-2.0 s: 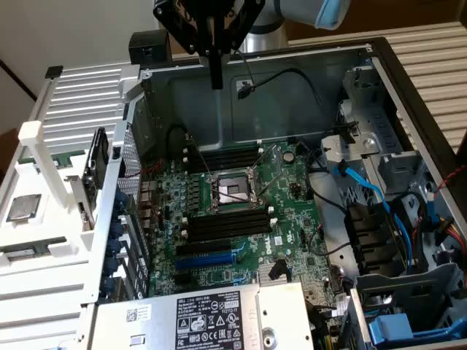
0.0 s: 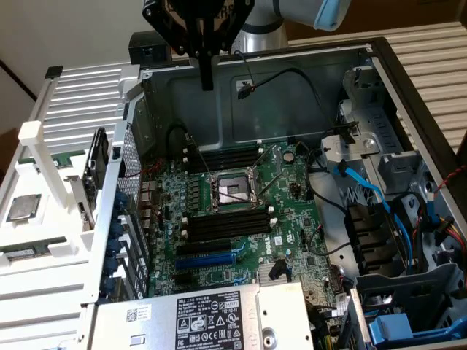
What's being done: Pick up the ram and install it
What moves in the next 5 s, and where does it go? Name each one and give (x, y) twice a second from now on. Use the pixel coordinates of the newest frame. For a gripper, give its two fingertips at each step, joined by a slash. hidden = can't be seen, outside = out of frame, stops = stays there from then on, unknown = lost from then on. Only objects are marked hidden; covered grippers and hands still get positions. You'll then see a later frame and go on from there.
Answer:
black robot gripper: (205, 90)/(211, 90) (186, 92)/(192, 92) (168, 94)/(174, 94) (150, 96)/(156, 96) (133, 98)/(138, 98) (115, 101)/(120, 100) (96, 103)/(102, 102) (79, 105)/(85, 104) (61, 107)/(67, 106) (42, 110)/(48, 109) (22, 112)/(28, 112)

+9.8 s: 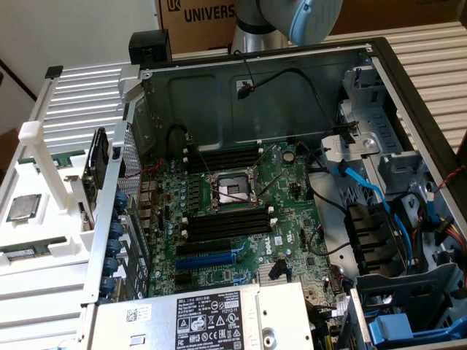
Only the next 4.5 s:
black robot gripper: outside outside outside outside outside outside (0, 183)/(4, 181) (1, 186)/(5, 184) (3, 193)/(8, 190) (5, 199)/(10, 195)

